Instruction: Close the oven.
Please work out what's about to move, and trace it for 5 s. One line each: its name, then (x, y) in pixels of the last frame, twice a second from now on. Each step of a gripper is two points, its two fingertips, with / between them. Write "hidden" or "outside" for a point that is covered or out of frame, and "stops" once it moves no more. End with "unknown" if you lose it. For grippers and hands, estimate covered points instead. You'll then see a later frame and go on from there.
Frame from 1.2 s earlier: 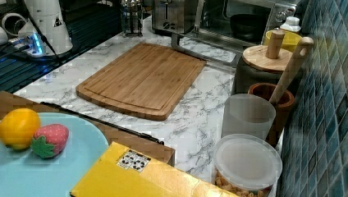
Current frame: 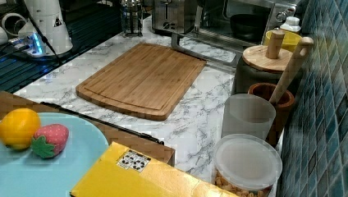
glass oven door: (212, 50) (212, 50) (212, 50) (212, 50) (212, 50) (212, 50) (212, 50) (213, 48) (217, 40) (221, 31) (227, 24)
robot gripper: outside outside (191, 30)/(198, 33) (191, 41)/(198, 43) (190, 51)/(197, 53) (197, 48)/(203, 50) (199, 49)/(205, 51) (201, 48)/(207, 50) (205, 36)/(211, 38) (210, 25)/(215, 26) outside

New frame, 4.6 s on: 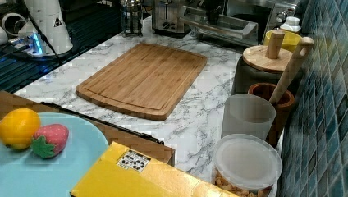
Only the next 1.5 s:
glass oven door: (222, 29) (229, 23) (233, 19) (234, 19)

